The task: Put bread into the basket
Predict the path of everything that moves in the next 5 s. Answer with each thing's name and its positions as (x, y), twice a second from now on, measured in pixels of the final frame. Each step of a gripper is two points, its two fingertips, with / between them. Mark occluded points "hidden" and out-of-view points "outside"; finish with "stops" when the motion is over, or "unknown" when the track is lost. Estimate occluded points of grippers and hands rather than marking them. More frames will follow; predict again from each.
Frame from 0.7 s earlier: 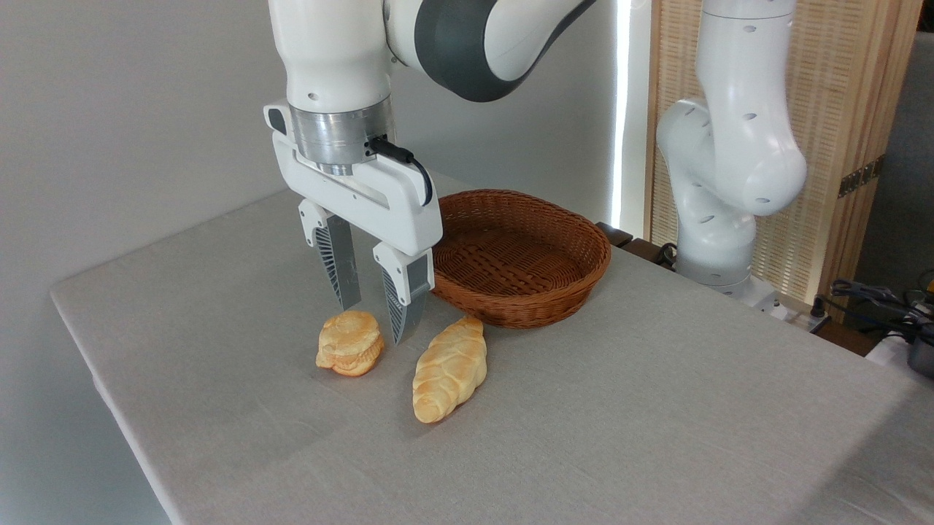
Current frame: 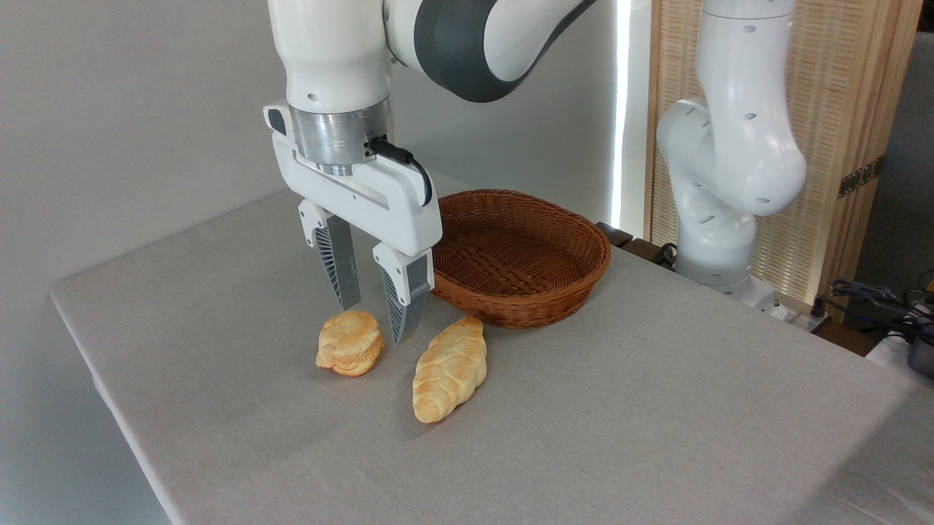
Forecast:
round bread bun: (350, 343) (350, 343) (350, 343) (350, 343) (350, 343) (349, 346) (348, 345) (336, 333) (370, 279) (414, 214) (454, 238)
robot gripper: (350, 308)/(401, 341) (350, 310)/(400, 343) (344, 307)/(390, 341) (333, 303)/(370, 337) (334, 315)/(364, 349) (333, 330)/(362, 362) (334, 333)/(361, 361) (323, 320)/(347, 345) (355, 267)/(378, 287) (397, 203)/(420, 220) (430, 195)/(455, 211)

